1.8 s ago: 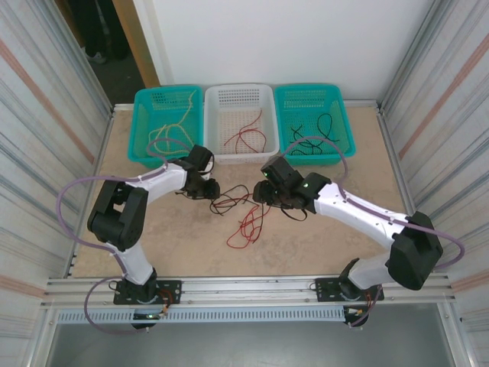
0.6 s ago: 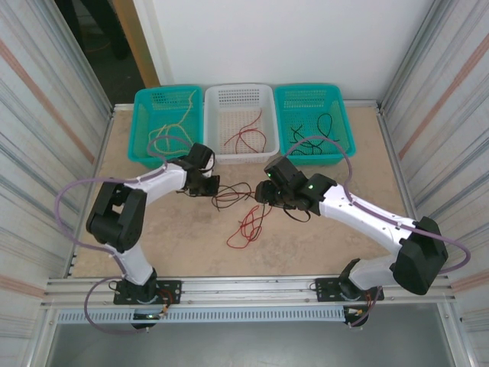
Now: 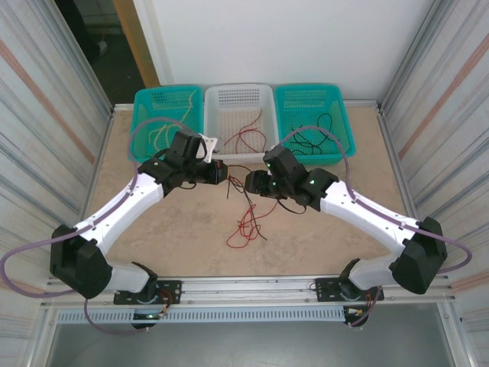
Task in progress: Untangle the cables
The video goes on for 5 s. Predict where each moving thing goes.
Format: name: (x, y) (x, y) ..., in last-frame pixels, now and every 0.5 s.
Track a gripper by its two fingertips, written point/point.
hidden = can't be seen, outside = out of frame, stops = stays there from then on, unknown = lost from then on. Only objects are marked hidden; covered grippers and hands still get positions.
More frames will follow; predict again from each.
black cable: (239, 180) (244, 176) (252, 158) (272, 141) (279, 136) (283, 133) (294, 120) (306, 106) (306, 107) (308, 121) (309, 136)
black cable: (246, 202) (247, 202) (250, 199) (243, 199) (233, 193) stops
robot's left gripper: (228, 173)/(229, 173) (235, 171)/(235, 171) (248, 169)/(254, 173) (243, 183)/(250, 185) (234, 140)/(242, 147) (249, 137)/(255, 145) (248, 164)/(255, 170) (220, 177)/(232, 179) (204, 193)/(216, 192) stops
robot's right gripper: (248, 183)/(261, 185) (258, 175)/(261, 175) (262, 154)/(263, 154) (284, 138)/(284, 137) (290, 134)/(290, 134) (292, 132)/(293, 132) (301, 114)/(302, 114) (314, 102)/(314, 102) (315, 102)/(316, 102) (316, 107)/(316, 108) (315, 107)/(328, 116)

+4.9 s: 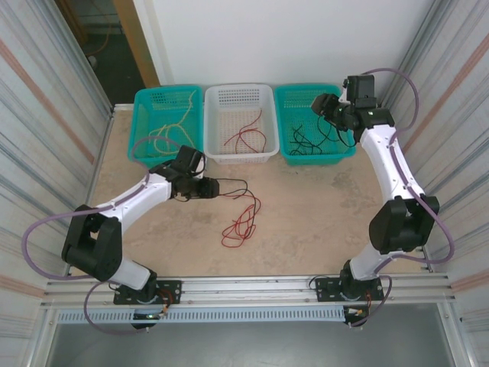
black cable: (309, 135) (306, 138) (303, 142) stops
black cable: (233, 193) (234, 194) (234, 194) (237, 198) (240, 203) (243, 202) (245, 179) (247, 163) (251, 162) (251, 161) (253, 150)
red cable: (243, 213) (243, 213) (243, 213) (244, 216) (245, 220) (246, 222) (243, 217) stops
robot's left gripper: (203, 192)/(216, 192) (204, 192)/(217, 192) (212, 192)/(220, 192) (227, 212)/(236, 215) (207, 202)/(215, 202) (209, 203)/(213, 203) (211, 187)/(212, 187) (225, 147)/(225, 147) (223, 139)/(223, 139) (226, 139)/(227, 140) (227, 138)/(237, 143)
robot's right gripper: (316, 106)/(328, 114) (303, 137)/(316, 143) (282, 174)/(295, 178) (289, 164)/(302, 168) (288, 178)/(301, 182) (282, 177)/(294, 181) (277, 176)/(290, 180) (257, 151)/(272, 153) (262, 145)/(279, 146) (265, 133)/(279, 133) (267, 130)/(268, 130)

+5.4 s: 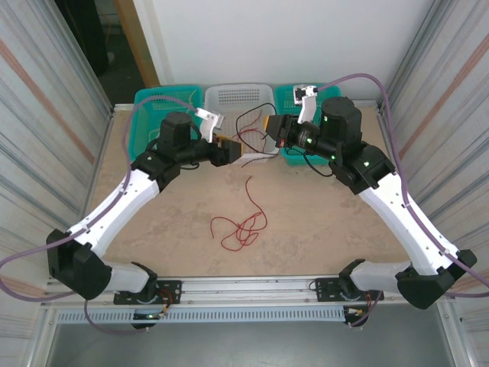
black cable: (257, 135) (253, 140) (246, 107) (256, 88) (292, 88) (307, 112) (306, 131) stops
robot's left gripper: (235, 143)/(245, 147) (245, 139)/(246, 140) (240, 90)/(241, 90) (228, 86)/(228, 85) (263, 73)/(264, 73) (292, 94)/(295, 92) (271, 117)/(290, 115) (224, 169)/(232, 173) (217, 186)/(217, 187) (216, 185)/(221, 186) (215, 184)/(223, 186)
robot's right gripper: (265, 119)/(266, 119) (265, 118)/(266, 118) (280, 133)/(297, 135) (297, 159)/(314, 164) (305, 162)/(322, 168) (322, 169)/(338, 177) (315, 173)/(331, 180) (268, 194)/(281, 196) (246, 211)/(257, 214) (249, 208)/(261, 211) (246, 213)/(252, 214)

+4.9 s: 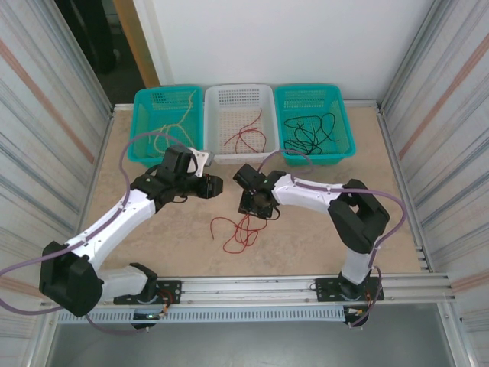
red cable: (242, 234) (246, 211) (251, 182) (256, 169) (257, 158) (258, 152) (248, 152) (221, 134) (219, 92) (242, 101) (246, 109)
robot's left gripper: (215, 184)/(223, 186) (217, 183)/(225, 185) (233, 172)/(240, 176) (240, 170)/(245, 175) (252, 183)/(258, 188) (251, 179)/(252, 179) (201, 156)/(201, 156) (201, 130)/(201, 130) (207, 93)/(207, 93) (231, 86)/(231, 86) (241, 100)/(242, 100)
robot's right gripper: (245, 211)/(254, 213) (249, 204)/(249, 204) (248, 162)/(249, 162) (258, 148)/(259, 148) (258, 142)/(258, 142) (275, 129)/(275, 130) (318, 131)/(318, 132) (309, 157)/(320, 167) (297, 165)/(310, 172) (276, 171)/(290, 175) (273, 171)/(287, 174)

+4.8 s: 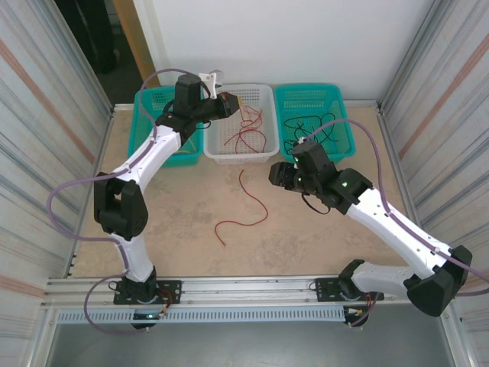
red cable: (247, 115) (244, 100) (239, 108) (230, 120) (222, 126) stops
red cable: (244, 211) (244, 211) (244, 211) (244, 211) (247, 212) (251, 209) (251, 209) (253, 208) (261, 203) (269, 198) (265, 172)
robot's left gripper: (241, 102)/(241, 102) (234, 85)/(244, 85) (209, 140)/(224, 140) (209, 226)/(219, 227) (215, 237)/(217, 238) (222, 192)/(222, 193) (220, 177)/(231, 182) (220, 221)/(226, 223) (222, 223)/(223, 223) (236, 174)/(236, 175) (245, 156)/(245, 156)
robot's right gripper: (273, 172)/(287, 175) (269, 169)/(283, 171) (269, 169)/(284, 171) (268, 170)/(283, 172) (267, 168)/(281, 170) (264, 169)/(279, 171) (267, 163)/(283, 166) (267, 166)/(283, 170) (270, 165)/(286, 169) (278, 162)/(294, 168) (279, 164)/(294, 170)

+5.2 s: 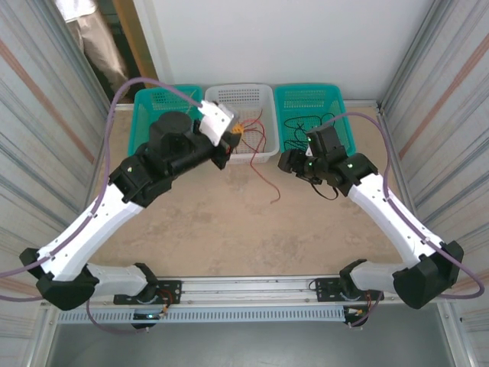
red cable: (259, 156) (248, 122) (235, 107) (237, 124) (238, 135) stops
robot's left gripper: (241, 129)/(241, 129) (213, 67)/(213, 67) (214, 74)/(215, 74) (207, 101)/(228, 103) (194, 129)/(209, 125) (193, 129)/(202, 124) (195, 132)/(201, 129) (202, 133)/(209, 131) (200, 129)/(205, 127) (200, 132)/(205, 130) (204, 129)/(204, 129)

